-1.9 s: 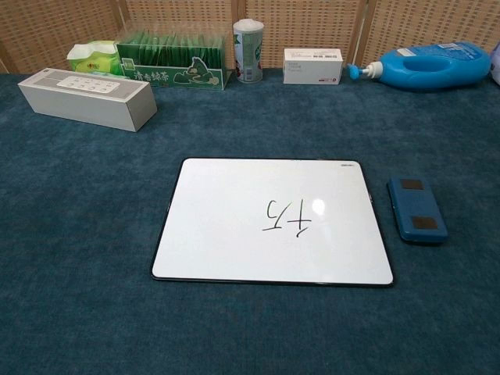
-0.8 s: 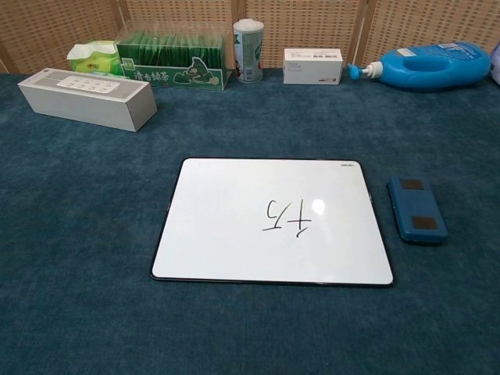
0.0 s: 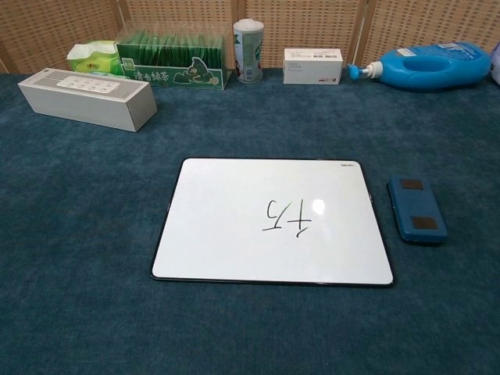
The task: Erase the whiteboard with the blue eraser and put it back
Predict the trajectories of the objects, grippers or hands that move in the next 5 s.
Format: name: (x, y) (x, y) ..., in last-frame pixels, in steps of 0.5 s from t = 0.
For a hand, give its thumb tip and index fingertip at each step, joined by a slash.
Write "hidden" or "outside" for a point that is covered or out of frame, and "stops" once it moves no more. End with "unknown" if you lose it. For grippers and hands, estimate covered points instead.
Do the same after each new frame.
blue eraser: (417, 210) (417, 210) (417, 210) (417, 210) (417, 210) (420, 211) (433, 211) (441, 210) stops
silver robot hand: outside (467, 185)/(439, 146) (419, 190)/(403, 160) (382, 198)/(375, 174) (375, 207)/(372, 187) (377, 199)/(386, 188) (401, 191)/(416, 186) (415, 184)/(422, 173) (432, 193)/(415, 165) (459, 211)/(422, 172) (469, 220)/(430, 181)

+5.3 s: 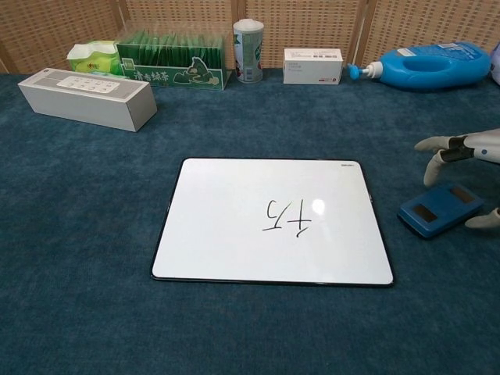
blue eraser: (441, 209) (441, 209) (441, 211) (435, 200) (419, 182) (383, 181) (314, 194) (273, 203) (266, 217) (275, 226) (296, 216)
silver robot hand: (468, 223)/(428, 183) (466, 225)/(429, 186) (460, 224)/(428, 190) (453, 214)/(423, 179) (437, 198)/(411, 160) (402, 198)/(377, 156) (332, 211)/(311, 168) (289, 219)/(270, 178) (282, 233)/(261, 194) (290, 242)/(268, 203) (311, 232)/(289, 194)

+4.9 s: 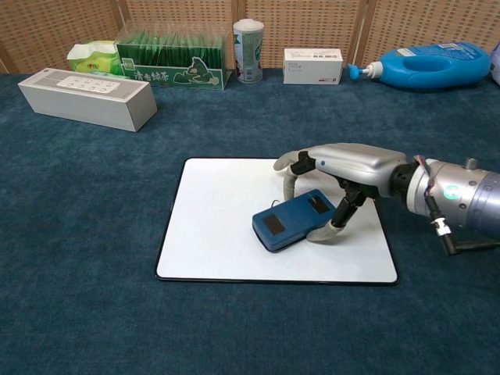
blue eraser: (295, 220) (289, 211) (292, 210) (318, 201) (290, 204) (306, 195) (325, 183) (300, 197) (307, 195) (345, 186) (336, 183)
black-framed whiteboard: (276, 220) (276, 220) (280, 220) (290, 219) stops
silver robot hand: (310, 237)/(289, 198) (303, 227)/(282, 189) (306, 226)/(286, 189) (332, 217)/(312, 180) (305, 219)/(285, 183) (318, 211)/(301, 175) (337, 199)/(320, 163) (313, 213)/(295, 176) (318, 211)/(302, 175) (357, 203)/(341, 166) (348, 200)/(330, 162)

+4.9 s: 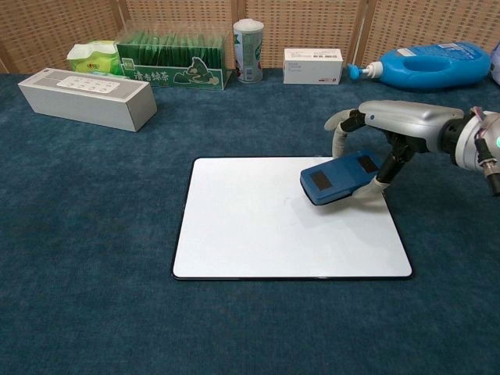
blue eraser: (343, 177) (306, 208) (346, 187) (344, 176) (292, 199) (308, 216) (346, 205) (320, 192) (298, 198) (316, 197) (352, 184)
black-framed whiteboard: (290, 219) (290, 219) (290, 219) (290, 219) (290, 219) (290, 219) (302, 217) stops
silver robot hand: (355, 194)/(337, 156) (320, 224)/(302, 187) (358, 203)/(341, 167) (357, 193)/(340, 156) (305, 216)/(288, 178) (321, 233)/(303, 195) (361, 223)/(341, 185) (334, 210)/(316, 171) (312, 216)/(295, 178) (328, 215)/(313, 177) (364, 202)/(348, 164)

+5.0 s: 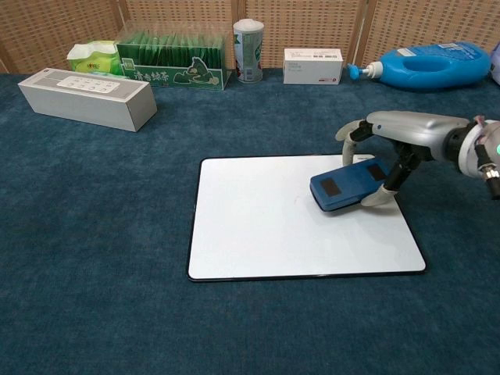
blue eraser: (352, 184) (380, 142) (341, 194) (310, 194) (293, 199) (299, 196) (335, 172) (330, 175) (323, 196) (361, 187) (356, 174)
silver robot hand: (364, 202)/(348, 164) (391, 163)/(375, 120) (355, 213)/(334, 171) (322, 214)/(307, 173) (305, 217)/(292, 179) (311, 214)/(299, 177) (345, 190)/(335, 153) (340, 193)/(329, 156) (335, 213)/(322, 176) (372, 205)/(359, 168) (367, 192)/(354, 154)

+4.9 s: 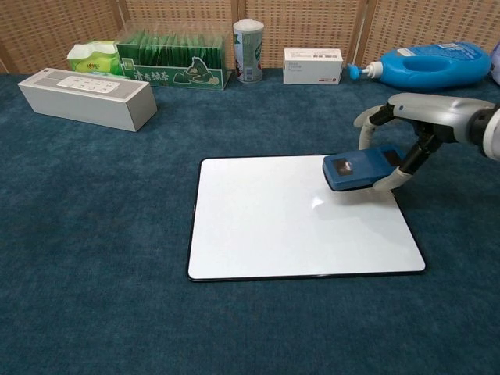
blue eraser: (366, 168) (320, 198) (352, 202) (404, 155) (351, 179) (334, 190) (404, 160) (429, 153) (420, 162) (416, 166) (416, 166)
silver robot hand: (376, 186)/(363, 148) (331, 216)/(318, 177) (362, 220)/(349, 182) (415, 174)/(402, 136) (363, 198)/(349, 158) (346, 210)/(333, 169) (414, 178)/(401, 141) (447, 163)/(435, 121) (482, 131)/(470, 64) outside outside

